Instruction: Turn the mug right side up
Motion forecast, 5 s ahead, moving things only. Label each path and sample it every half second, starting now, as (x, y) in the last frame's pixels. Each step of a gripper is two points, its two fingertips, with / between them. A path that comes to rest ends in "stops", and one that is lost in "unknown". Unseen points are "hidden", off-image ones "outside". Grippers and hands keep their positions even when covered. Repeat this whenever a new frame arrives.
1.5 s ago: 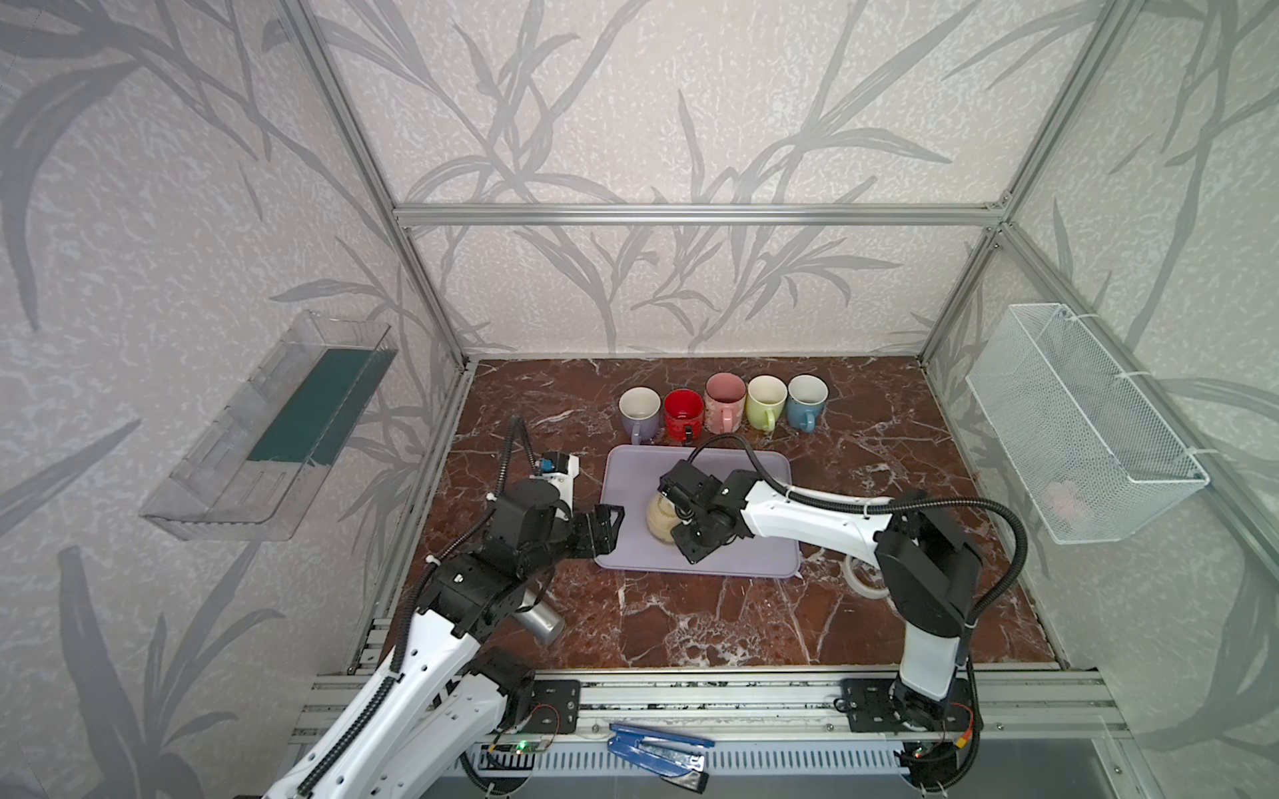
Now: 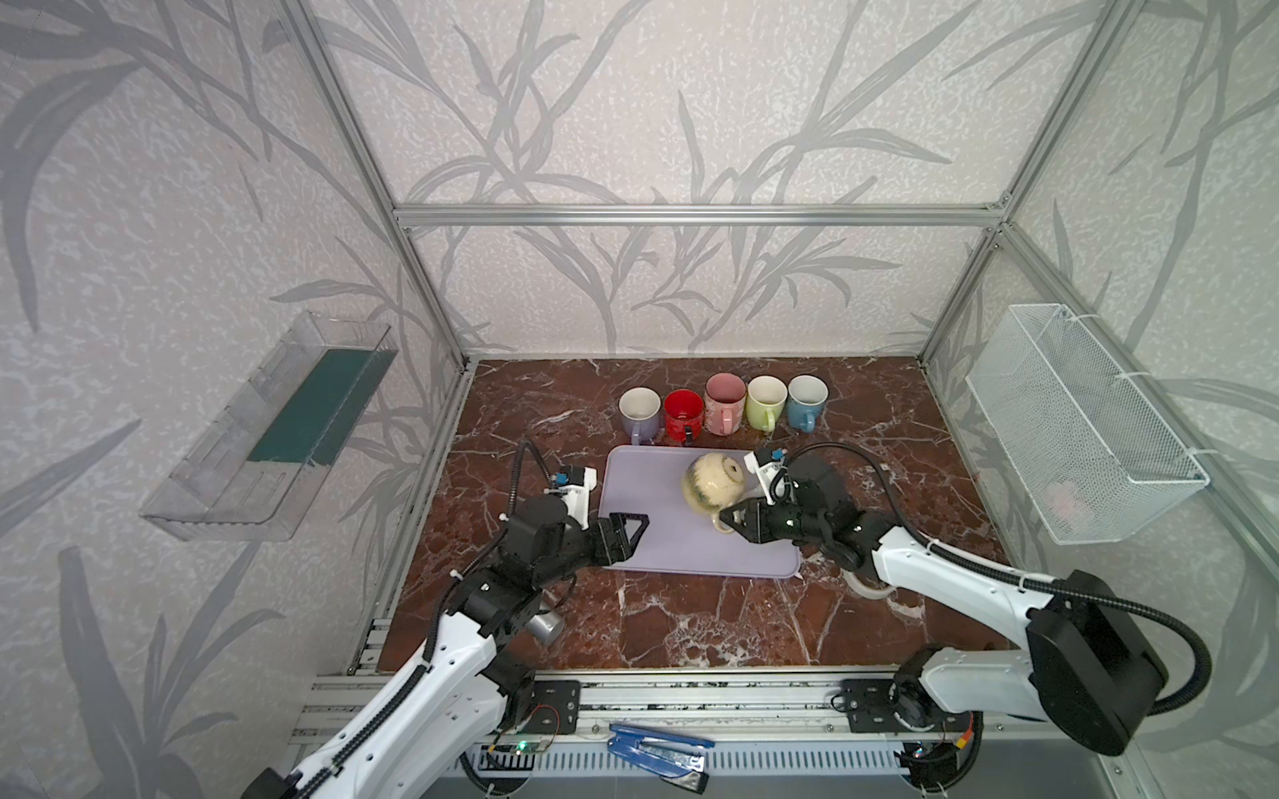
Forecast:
beige round mug: (713, 483) (712, 455) (701, 448) stops
robot's left gripper: (616, 523)/(647, 520) (651, 510)/(664, 508) (679, 493)/(687, 492) (690, 487)/(697, 487) stops
robot's right gripper: (721, 514)/(727, 513) (716, 488)/(720, 488) (704, 480)/(707, 480) (700, 479)/(702, 479) (700, 475)/(701, 475) (699, 474)/(701, 474) (704, 475)/(705, 475) (706, 482)/(708, 482) (706, 485)/(707, 485) (702, 483)/(703, 482) (696, 480)/(697, 479)

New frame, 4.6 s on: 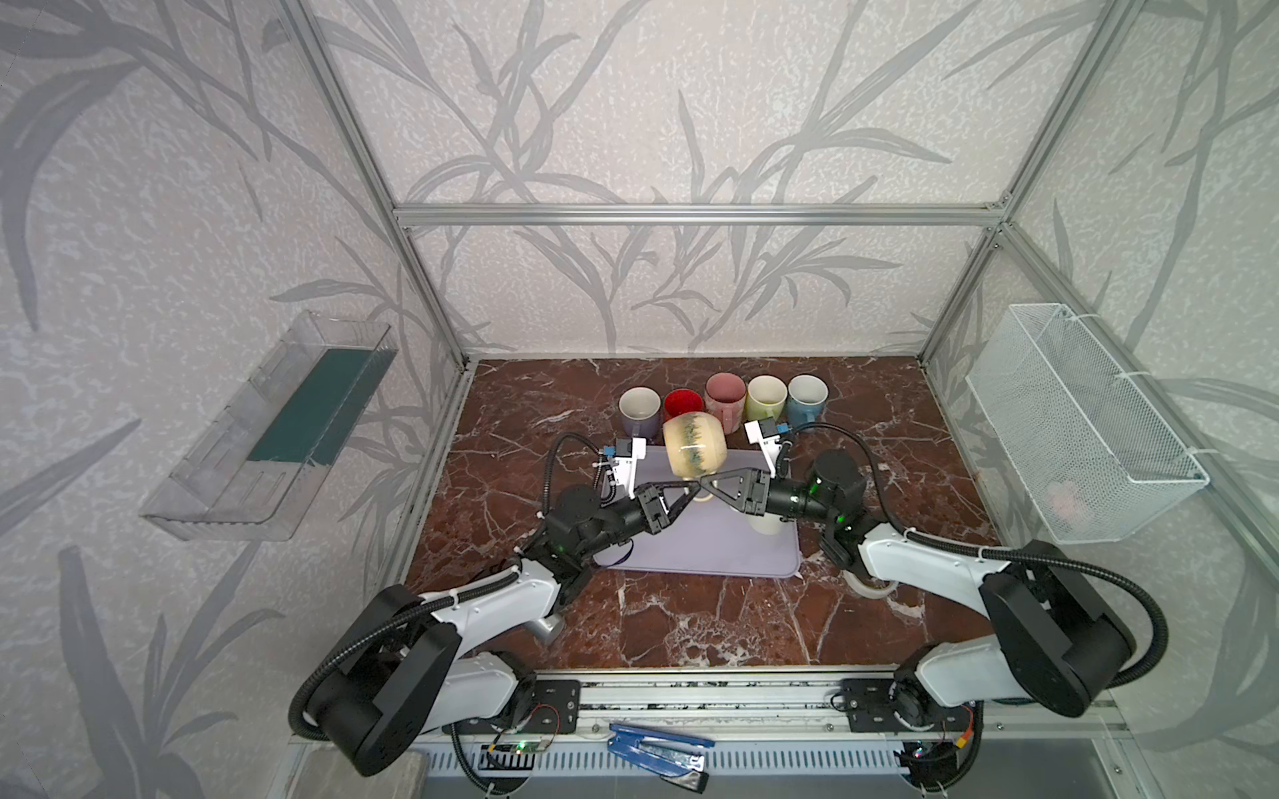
beige round mug: (695, 447) (693, 443) (683, 448) (651, 462) (611, 465) (594, 437) (594, 430) stops
robot's left gripper: (696, 487)/(700, 487) (693, 482)/(695, 482) (683, 489)/(686, 489) (648, 502)/(652, 501) (609, 494)/(614, 492) (586, 466)/(592, 465) (590, 453)/(595, 452) (589, 444)/(593, 444) (591, 437)/(596, 436) (587, 432)/(599, 431) (578, 416)/(598, 415)
robot's right gripper: (700, 483)/(701, 483) (696, 479)/(697, 479) (694, 484)/(695, 483) (703, 480)/(706, 478) (716, 498)/(723, 495) (722, 508)/(738, 500) (728, 509)/(745, 500) stops

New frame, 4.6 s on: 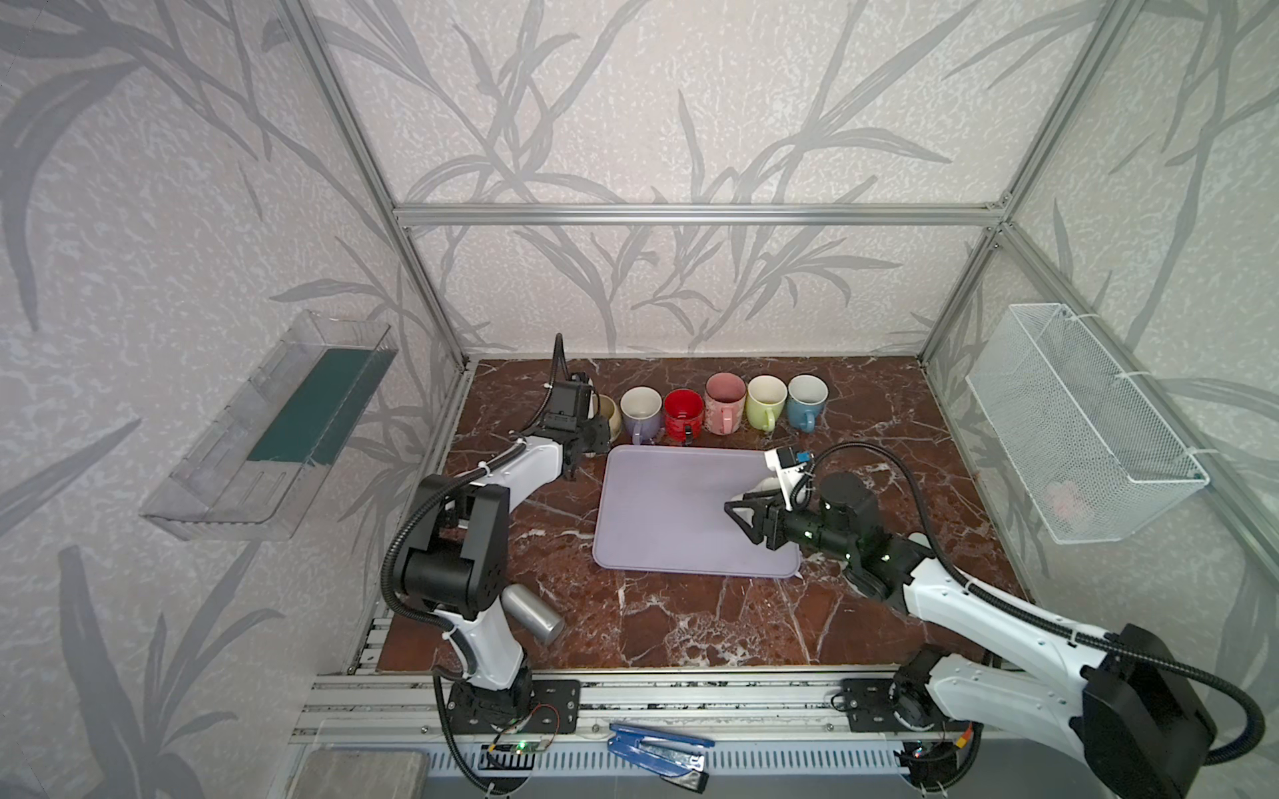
robot's left gripper: (586, 429)/(600, 428) (575, 410)/(597, 409) (574, 427)/(596, 421) (559, 478)/(585, 473) (553, 489)/(593, 483) stops
robot's right gripper: (725, 507)/(743, 499) (732, 508)/(752, 499) (755, 502)/(787, 496) (748, 480)/(784, 468) (727, 483)/(761, 464) (721, 498)/(751, 474) (724, 507)/(751, 482) (714, 519)/(740, 494) (713, 525)/(738, 500) (712, 515)/(737, 490) (717, 526)/(741, 501)

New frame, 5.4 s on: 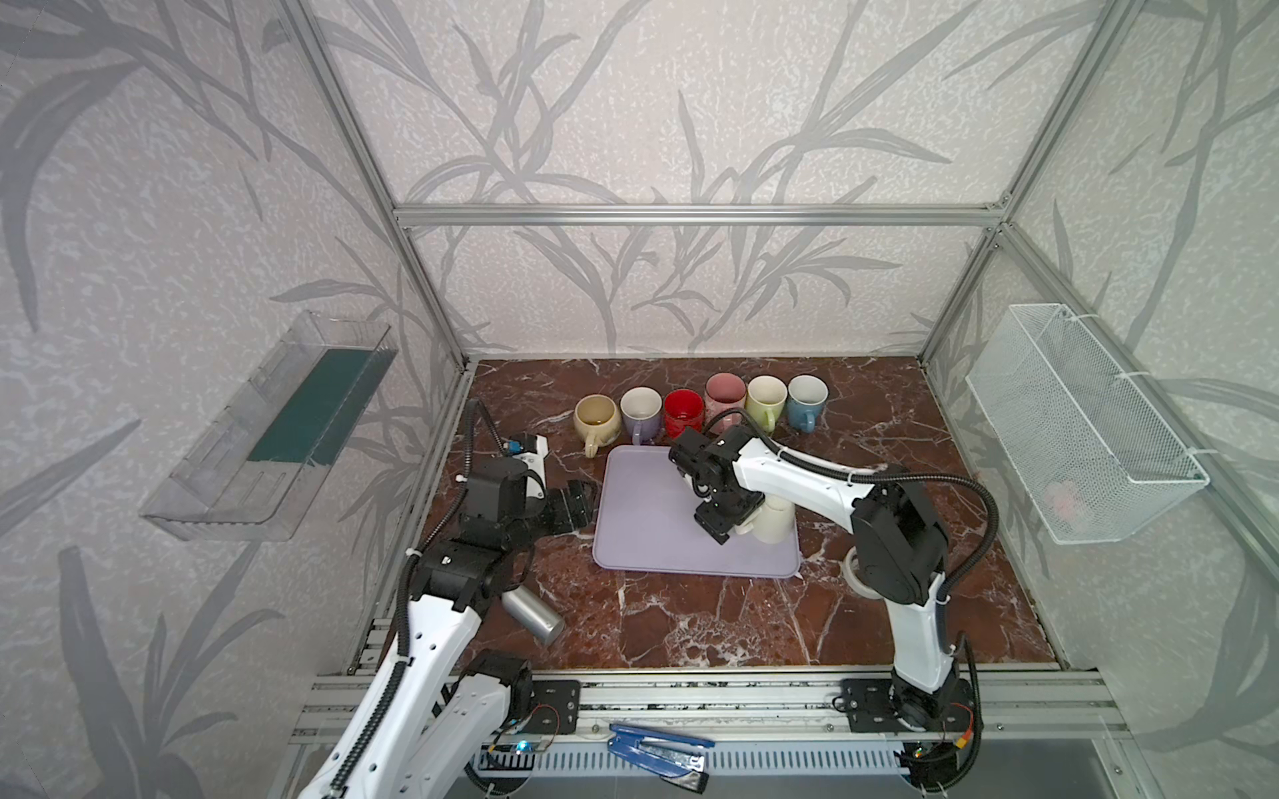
white mug: (769, 515) (770, 515) (771, 515) (771, 515) (763, 509) (755, 498) (752, 489) (752, 482) stops
robot's right gripper: (719, 536)/(744, 510) (725, 529)/(755, 506) (762, 531)/(802, 523) (755, 521)/(794, 529) (743, 509)/(781, 519) (732, 492)/(770, 501) (733, 489)/(762, 494) (746, 499)/(763, 499) stops

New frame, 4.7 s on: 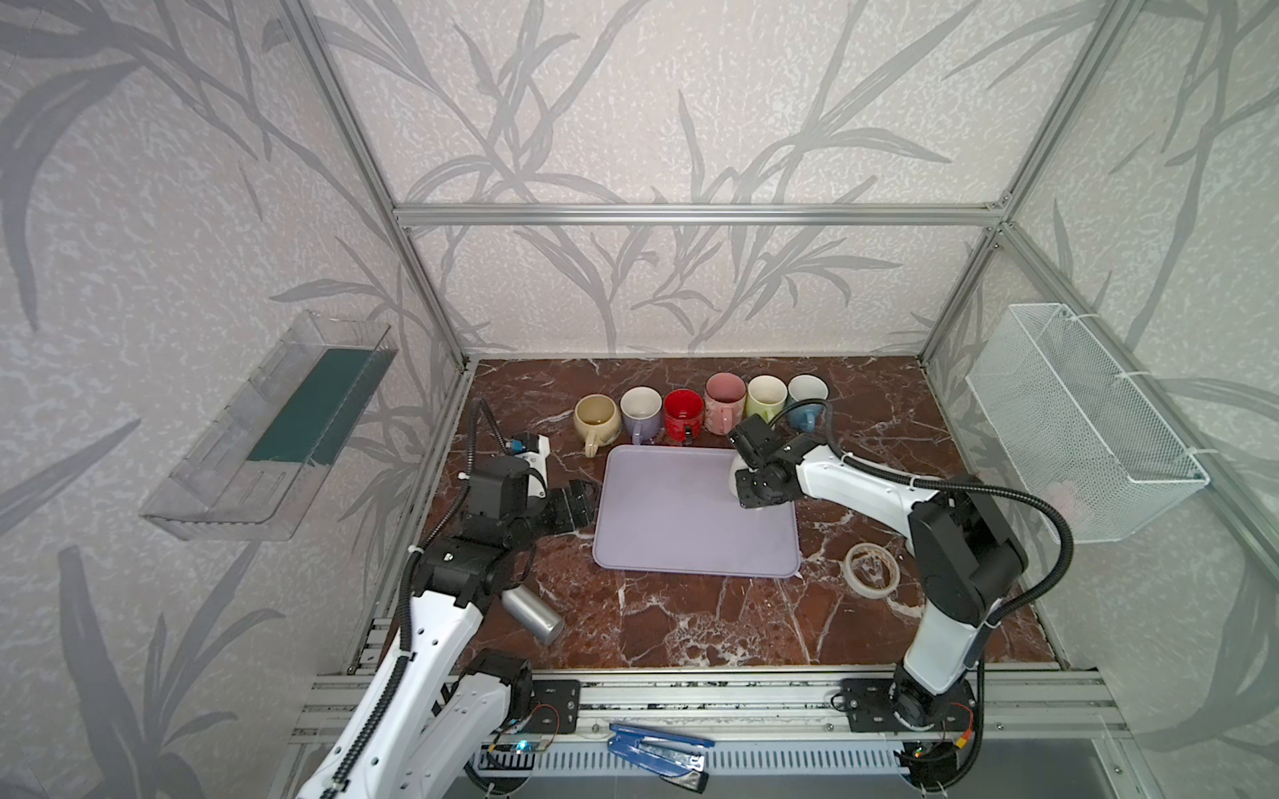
white mug: (755, 477) (745, 474) (737, 459) (729, 441) (719, 430) (712, 431) (709, 431) (709, 430) (702, 440) (656, 445) (577, 440)
robot's left gripper: (557, 494)/(598, 488) (558, 495)/(598, 489) (585, 494)/(618, 488) (645, 490)/(656, 490) (676, 479)/(684, 480) (696, 469)/(703, 472) (705, 470)/(709, 472) (709, 470)/(710, 471) (702, 474)/(704, 475) (660, 477)/(663, 478) (581, 474)/(585, 473)
robot's right gripper: (755, 493)/(761, 492) (753, 495)/(759, 494) (740, 486)/(745, 484) (730, 463)/(733, 462) (720, 458)/(720, 457) (713, 461)/(713, 460) (712, 463)/(711, 461) (709, 462)/(708, 461) (706, 468)/(703, 464) (714, 468)/(714, 462) (731, 475)/(751, 466)

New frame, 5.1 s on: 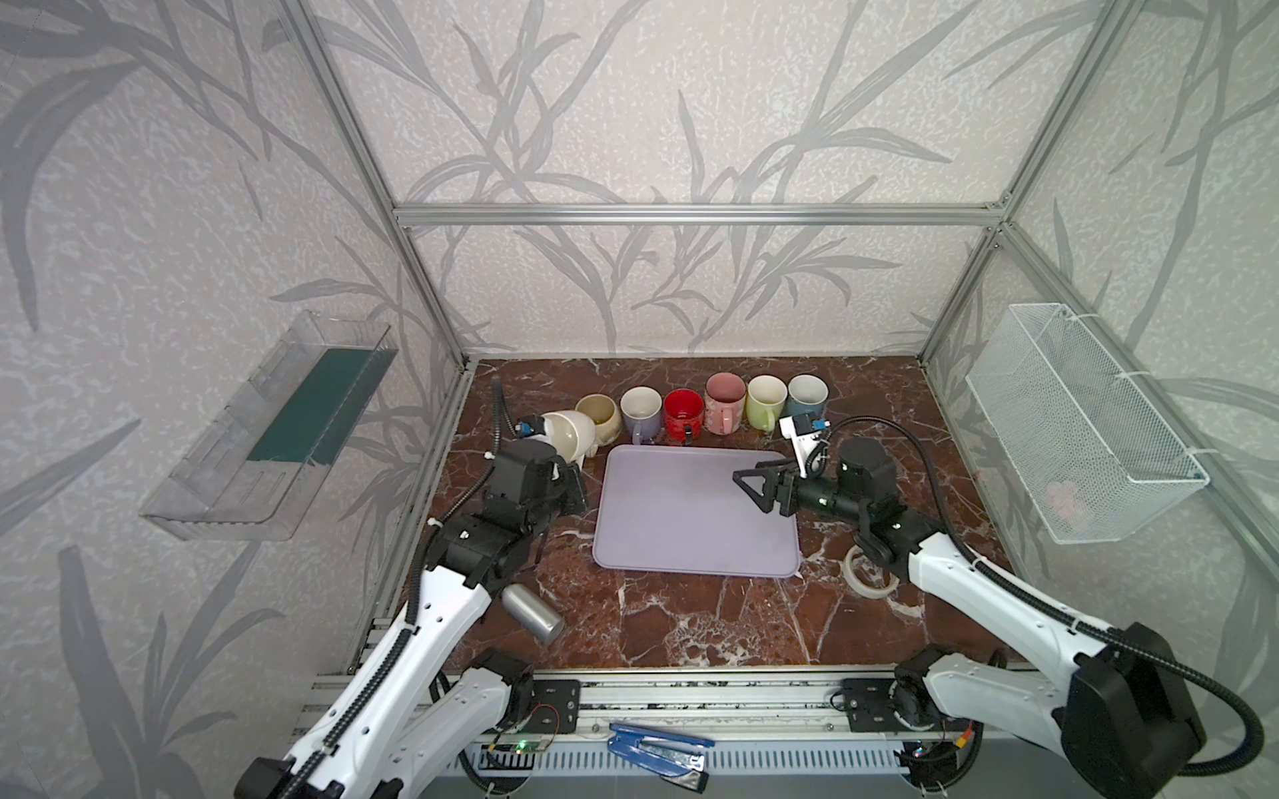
white mug: (566, 439) (552, 425) stops
robot's left gripper: (573, 473)/(577, 472) (550, 459)/(553, 459) (540, 435)/(544, 435) (543, 434)/(547, 434) (545, 431)/(549, 431) (548, 438)/(551, 438) (548, 435)/(552, 435) (548, 435)/(554, 435) (544, 433)/(558, 433) (524, 411)/(545, 409) (485, 450)/(539, 436)
robot's right gripper: (734, 477)/(755, 469) (745, 491)/(771, 487) (740, 491)/(766, 487) (738, 494)/(763, 491) (736, 496)/(762, 494) (734, 498)/(760, 496) (734, 497)/(759, 495) (733, 498)/(759, 495) (733, 498)/(759, 495) (747, 492)/(781, 487) (783, 473)/(830, 467)

